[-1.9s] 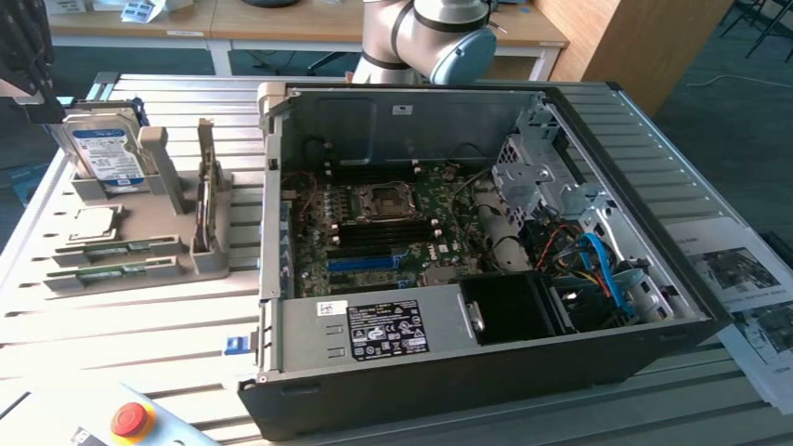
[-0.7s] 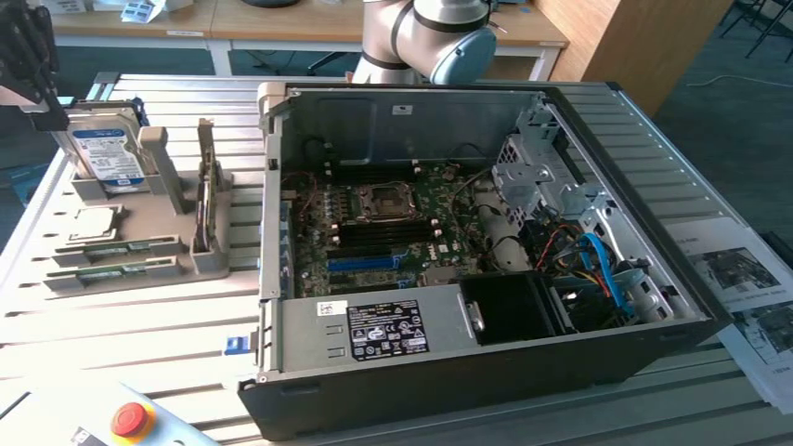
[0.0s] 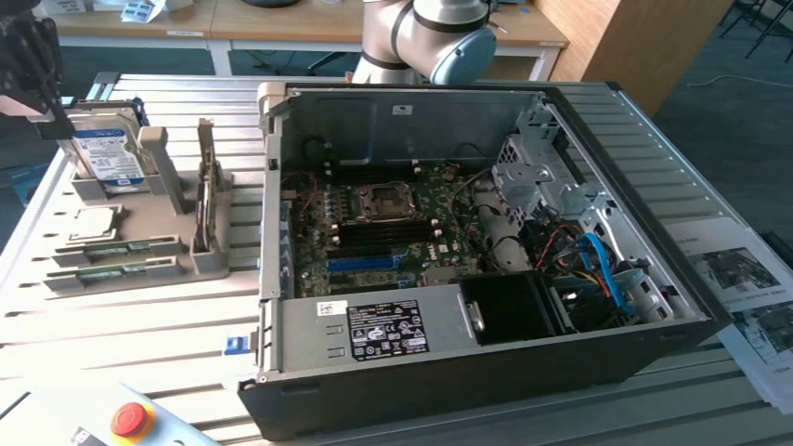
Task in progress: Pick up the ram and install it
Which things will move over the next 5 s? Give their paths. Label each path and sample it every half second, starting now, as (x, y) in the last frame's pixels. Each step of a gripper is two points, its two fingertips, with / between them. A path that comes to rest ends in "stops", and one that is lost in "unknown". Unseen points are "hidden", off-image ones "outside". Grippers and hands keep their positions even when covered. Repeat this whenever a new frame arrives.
gripper: (62, 137)/(62, 137) (66, 144)/(66, 144) (68, 147)/(68, 147) (68, 147)/(68, 147) (69, 144)/(67, 150) (70, 143)/(66, 152) (70, 143)/(66, 152) (70, 143)/(66, 152) (71, 141)/(65, 154) (73, 144)/(67, 157) (76, 149)/(70, 162)

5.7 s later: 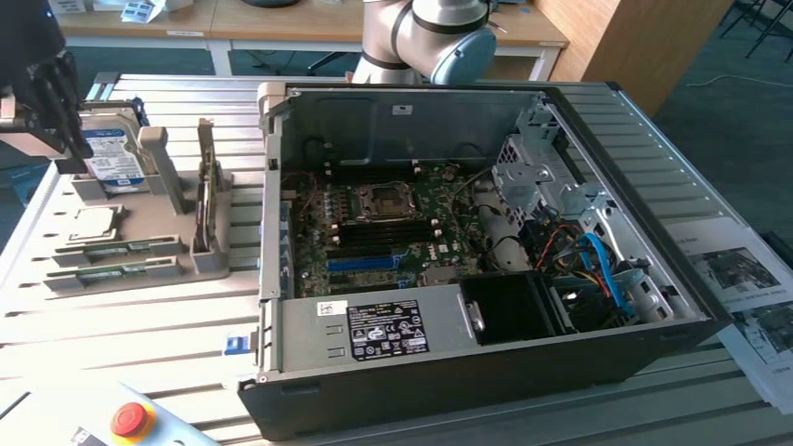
gripper: (81, 158)/(75, 171) (84, 163)/(79, 176) (84, 163)/(79, 176) (84, 164)/(79, 177) (83, 166)/(78, 179) (83, 168)/(77, 181) (83, 168)/(78, 181) (85, 172)/(80, 185) (87, 175)/(82, 188) (90, 180)/(85, 193) (94, 186)/(89, 199)

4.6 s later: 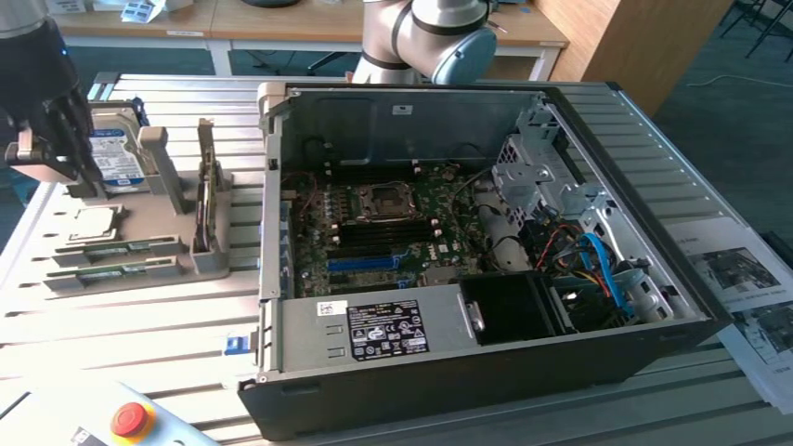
gripper: (91, 181)/(86, 194) (94, 187)/(89, 200) (97, 192)/(93, 205) (98, 193)/(93, 206) (97, 196)/(93, 209) (96, 201)/(91, 214) (94, 208)/(89, 222) (96, 212)/(91, 226) (99, 217)/(95, 230) (102, 222)/(98, 235) (105, 226)/(101, 240)

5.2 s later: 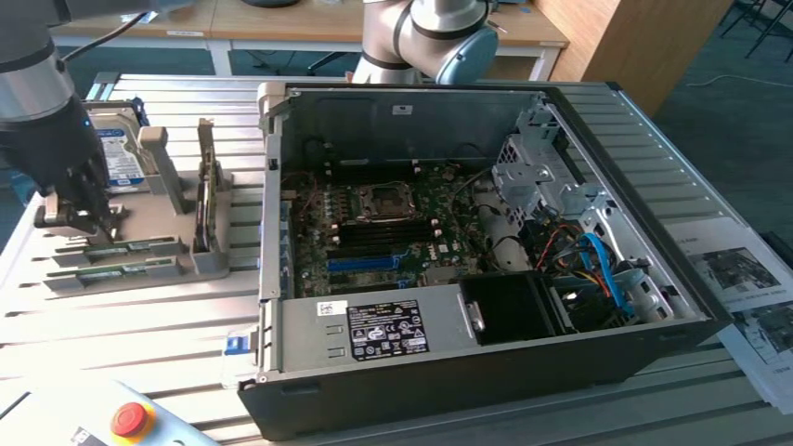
gripper: (107, 228)/(102, 242) (109, 233)/(105, 246) (110, 233)/(105, 247) (115, 233)/(111, 246) (116, 233)/(113, 247) (116, 237)/(112, 251) (115, 241)/(111, 255) (114, 243)/(110, 257) (117, 246)/(113, 260) (119, 250)/(115, 264) (120, 253)/(116, 267)

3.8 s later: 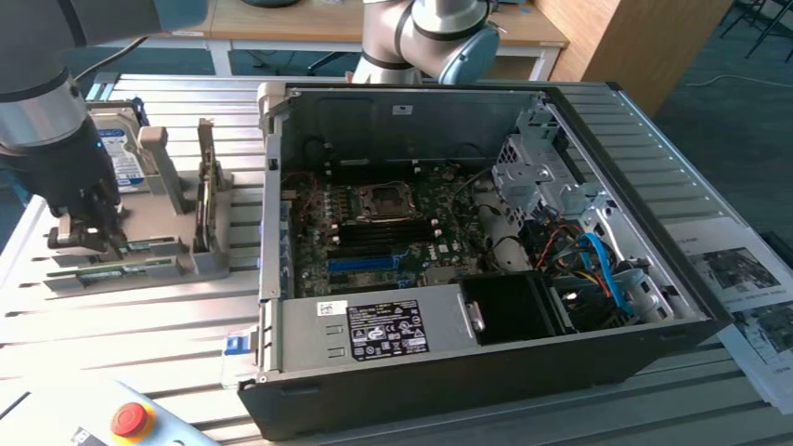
gripper: (115, 244)/(112, 258) (118, 249)/(114, 263) (120, 252)/(116, 266) (120, 254)/(116, 267) (123, 253)/(119, 267) stops

